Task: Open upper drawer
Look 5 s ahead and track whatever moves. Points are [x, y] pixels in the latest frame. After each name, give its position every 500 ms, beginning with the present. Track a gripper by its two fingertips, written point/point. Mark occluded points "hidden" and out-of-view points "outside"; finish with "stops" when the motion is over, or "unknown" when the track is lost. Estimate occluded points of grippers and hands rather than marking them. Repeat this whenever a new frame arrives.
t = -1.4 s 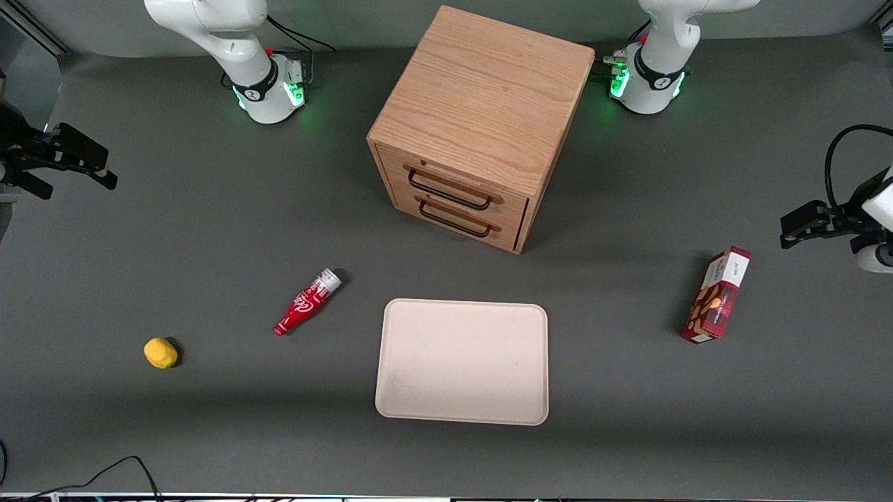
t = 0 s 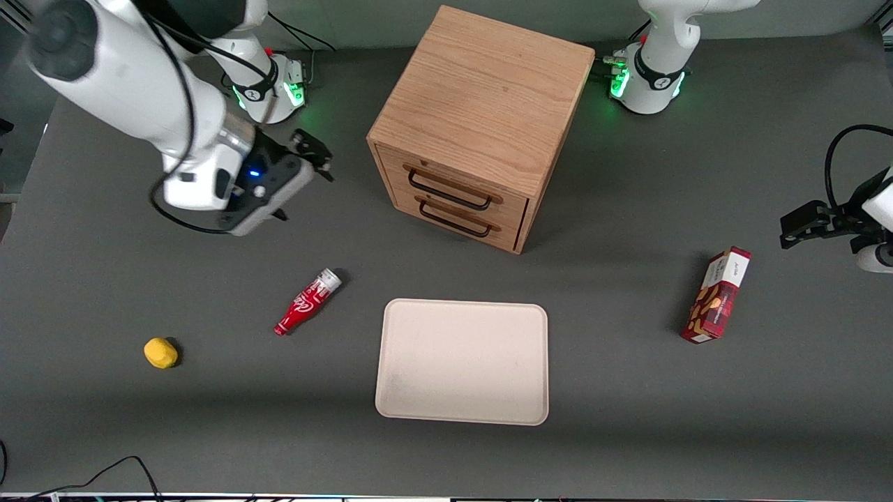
upper wooden drawer with black handle: [470, 135] [470, 135] [470, 135] [470, 135] [470, 135] [467, 142] [458, 163] [451, 177] [443, 197] [434, 217] [425, 236]
gripper: [287, 215]/[329, 179] [368, 229]/[401, 191] [404, 231]/[433, 194] [414, 226]/[441, 190] [421, 225]/[447, 189] [415, 234]/[440, 197] [392, 257]/[417, 220] [390, 274]/[415, 236] [390, 301]/[415, 264] [374, 324]/[401, 287] [348, 343]/[377, 306]

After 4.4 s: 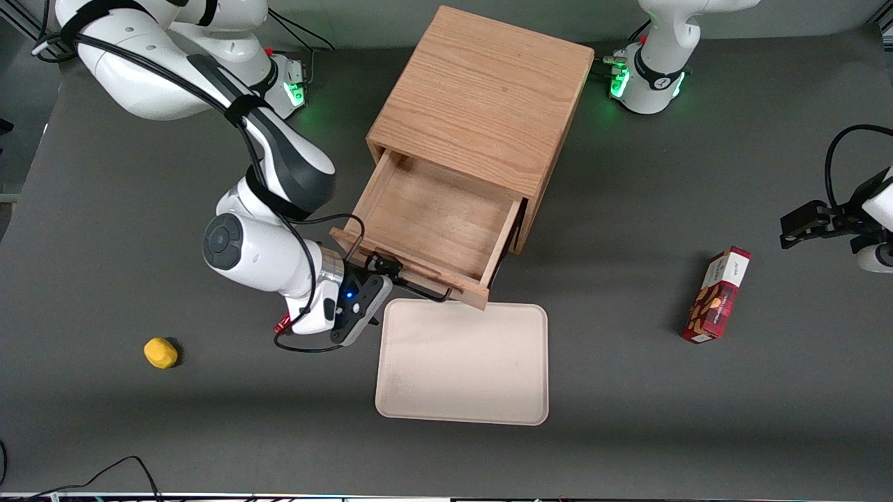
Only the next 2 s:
upper wooden drawer with black handle: [435, 213] [426, 233] stops
gripper: [378, 321]/[405, 284] [351, 341]/[379, 304] [350, 341]/[379, 305] [329, 315]/[364, 280] [144, 245]/[201, 221]

